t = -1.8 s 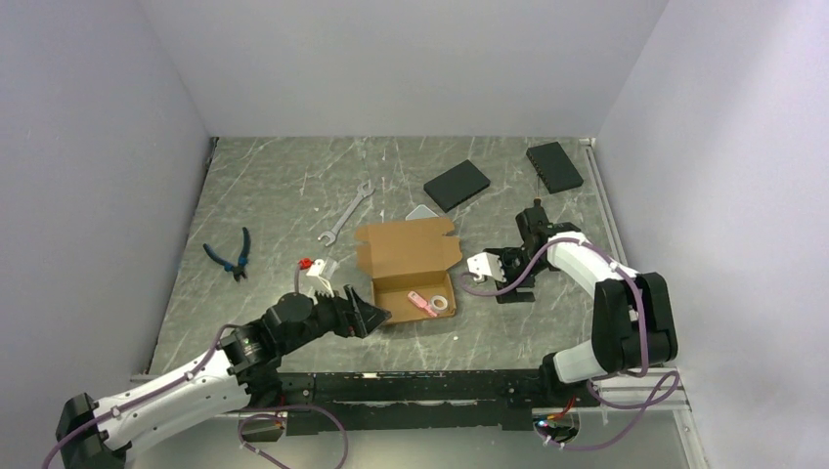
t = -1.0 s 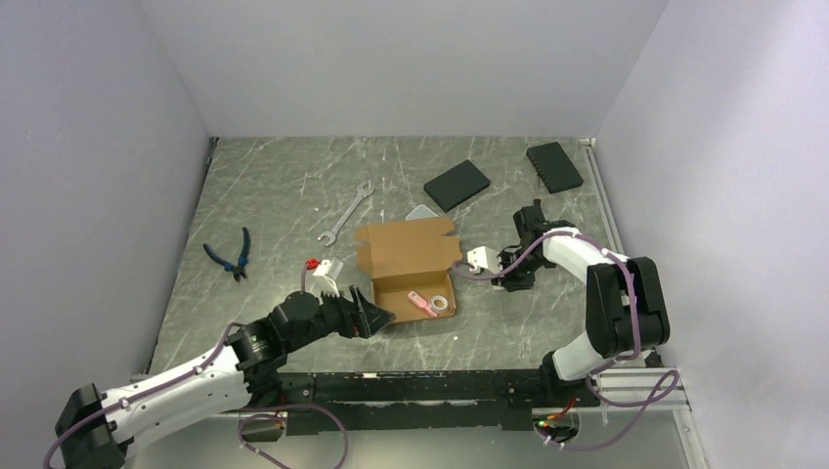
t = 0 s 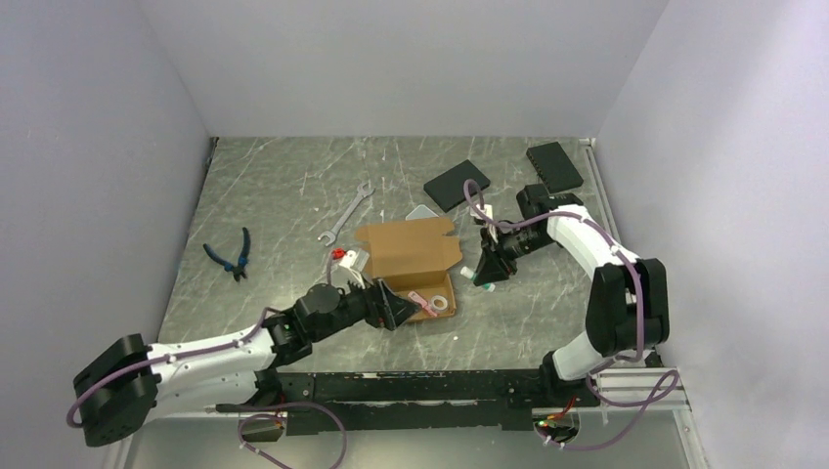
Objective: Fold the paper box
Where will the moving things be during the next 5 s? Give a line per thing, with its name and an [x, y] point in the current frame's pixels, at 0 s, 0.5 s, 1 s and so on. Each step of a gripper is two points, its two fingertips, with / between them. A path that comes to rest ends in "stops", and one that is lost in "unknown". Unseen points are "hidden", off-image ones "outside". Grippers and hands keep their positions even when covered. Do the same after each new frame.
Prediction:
green and white glue stick: [478, 279] [464, 284] [463, 285] [462, 285] [453, 291] [436, 297] [415, 299] [403, 301] [395, 302] stops
robot's left gripper: [401, 297]/[421, 304] [435, 275]/[454, 280] [451, 272]/[460, 273] [456, 269]/[460, 269] [453, 272]/[457, 273] [426, 278]/[431, 278] [413, 283]/[420, 284] [391, 284]/[418, 286] [336, 271]/[366, 267] [344, 266]/[361, 259] [361, 258]/[363, 257]
robot's right gripper: [475, 282]/[475, 277] [462, 284]/[461, 280] [460, 285]/[459, 282] [459, 286]/[458, 282] [459, 289]/[458, 276] [463, 288]/[465, 269] stops

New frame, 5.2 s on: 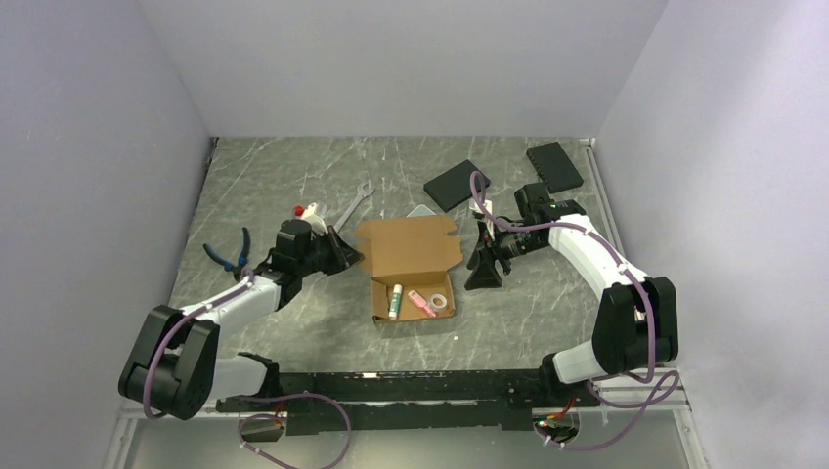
brown cardboard box: [409, 267] [380, 262] [363, 274] stops
green and white glue stick: [395, 301] [384, 295] [383, 302] [373, 305] [364, 310] stops
small red bottle with white cap: hidden hidden [420, 257] [420, 257] [420, 257] [420, 257] [421, 258] [440, 271] [423, 269] [385, 289] [372, 312]
pink tube: [421, 303] [398, 293] [393, 299] stops
white tape roll: [438, 302] [411, 290] [400, 295] stops
robot's left gripper: [362, 256]/[362, 256] [332, 255]/[332, 255] [317, 274]/[317, 274] [301, 287]/[322, 275] [283, 263]/[313, 252] [269, 257]/[307, 254] [264, 258]/[302, 255] [263, 258]/[301, 255] [260, 259]/[299, 255] [261, 260]/[300, 257] [290, 279]/[322, 272]
robot's right gripper: [465, 286]/[468, 267] [465, 286]/[468, 268] [466, 286]/[468, 268] [473, 311]/[463, 274] [451, 271]/[434, 244] [431, 265]/[420, 249] [425, 266]/[421, 259] [449, 280]/[447, 274] [418, 284]/[417, 278] [391, 298]/[392, 288] [398, 283]/[399, 269]

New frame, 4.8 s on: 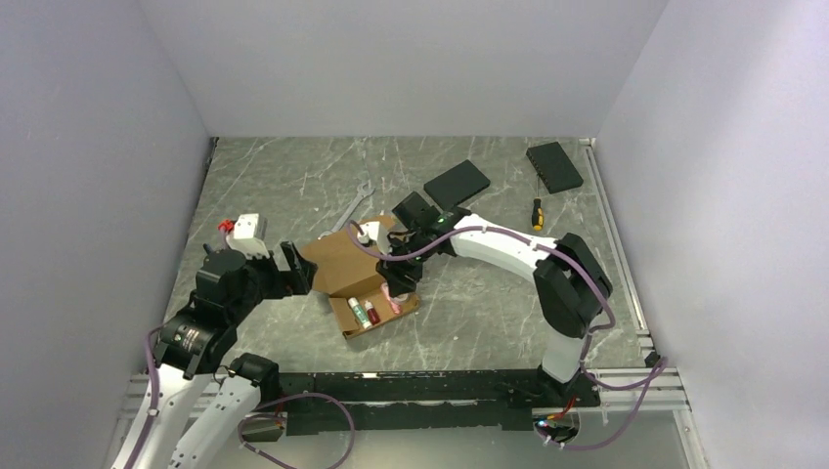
brown cardboard box: [361, 276] [361, 276] [361, 276] [379, 273] [397, 271] [410, 268] stops
green and white glue stick: [360, 312] [360, 312] [360, 312] [365, 309] [370, 305] [380, 300] [390, 297] [394, 297] [392, 296] [383, 295] [381, 295]
small red bottle with white cap: [372, 312] [372, 312] [372, 312] [377, 310] [383, 308] [395, 304] [403, 302] stops
pink tube: [391, 298] [391, 298] [391, 298] [402, 300] [412, 301] [423, 300] stops
white tape roll: [399, 294] [399, 294] [399, 294] [410, 297] [422, 300] [433, 300] stops
robot's left gripper: [278, 266]/[315, 264] [317, 298]/[330, 288] [324, 324]/[340, 315] [333, 319]/[334, 318] [348, 306]/[348, 306] [373, 293]/[375, 293] [371, 289]/[381, 289] [368, 289]/[380, 288] [373, 293]/[373, 293] [363, 284]/[375, 284] [352, 275]/[377, 274]
robot's right gripper: [391, 295]/[393, 281] [411, 272]/[412, 258] [411, 275]/[412, 261] [413, 278]/[413, 264] [421, 270]/[422, 257] [459, 247]/[471, 216] [460, 238]/[475, 221] [459, 238]/[475, 227] stops

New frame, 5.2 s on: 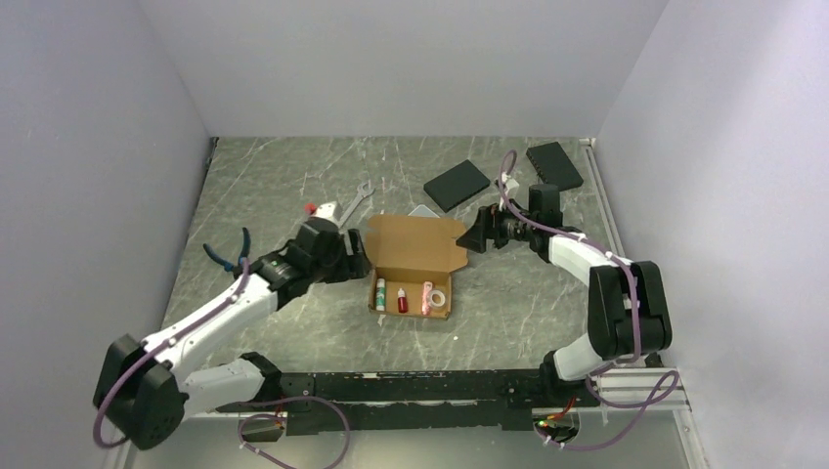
robot's left gripper: [343, 269]/[370, 265] [345, 253]/[360, 249] [342, 254]/[344, 254] [355, 260]/[355, 260] [368, 253]/[369, 253] [374, 255]/[375, 255] stops
robot's right gripper: [457, 241]/[474, 233] [454, 246]/[463, 243] [467, 230]/[475, 226] [475, 234]/[476, 233] [458, 245]/[462, 243] [451, 248]/[457, 245] [446, 253]/[452, 248] [443, 259]/[449, 251] [440, 255]/[445, 249] [439, 253]/[445, 251] [442, 248]/[447, 251]

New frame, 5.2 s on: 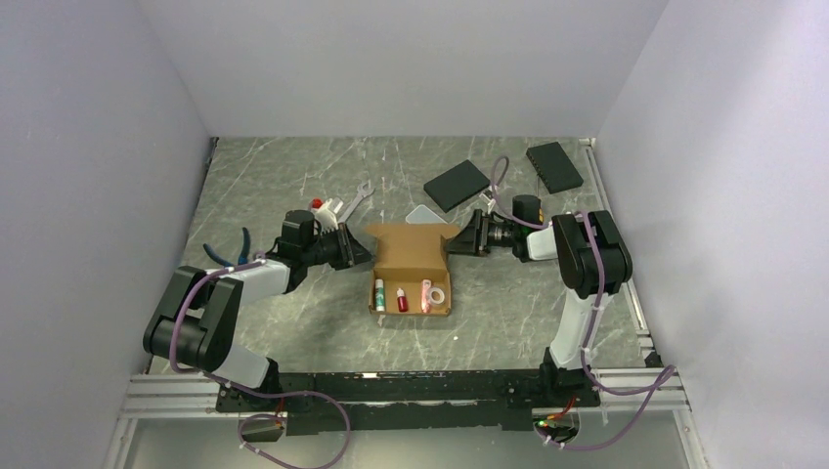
robot's left gripper: [374, 258]/[375, 257] [372, 256]/[374, 255] [372, 256]/[374, 256] [362, 248]/[370, 246] [344, 262]/[352, 258] [360, 251]/[366, 247] [369, 248]/[374, 243] [369, 252]/[374, 248] stops

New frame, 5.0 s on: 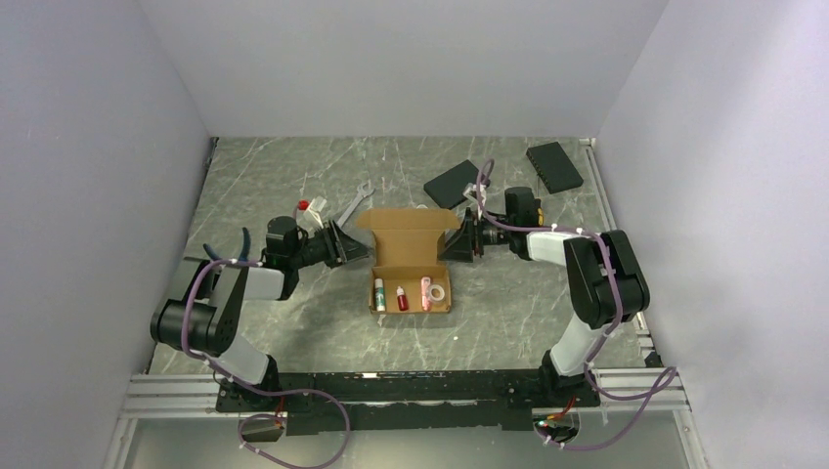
brown cardboard box: [411, 260] [411, 262] [410, 264] [409, 266] [409, 269] [409, 272] [409, 276] [409, 281] [409, 284] stops
robot's left gripper: [369, 253]/[373, 250] [368, 253]/[373, 251] [367, 257]/[371, 256] [366, 260]/[371, 259] [369, 265]/[374, 264] [367, 270]/[373, 269] [368, 275]/[374, 273] [373, 281]/[379, 279] [370, 289]/[376, 287] [363, 296]/[369, 293] [347, 263]/[359, 265]
robot's right gripper: [439, 256]/[441, 249] [438, 257]/[439, 248] [439, 262]/[440, 250] [442, 267]/[442, 254] [442, 268]/[442, 253] [443, 272]/[442, 256] [442, 276]/[441, 260] [443, 279]/[441, 263] stops

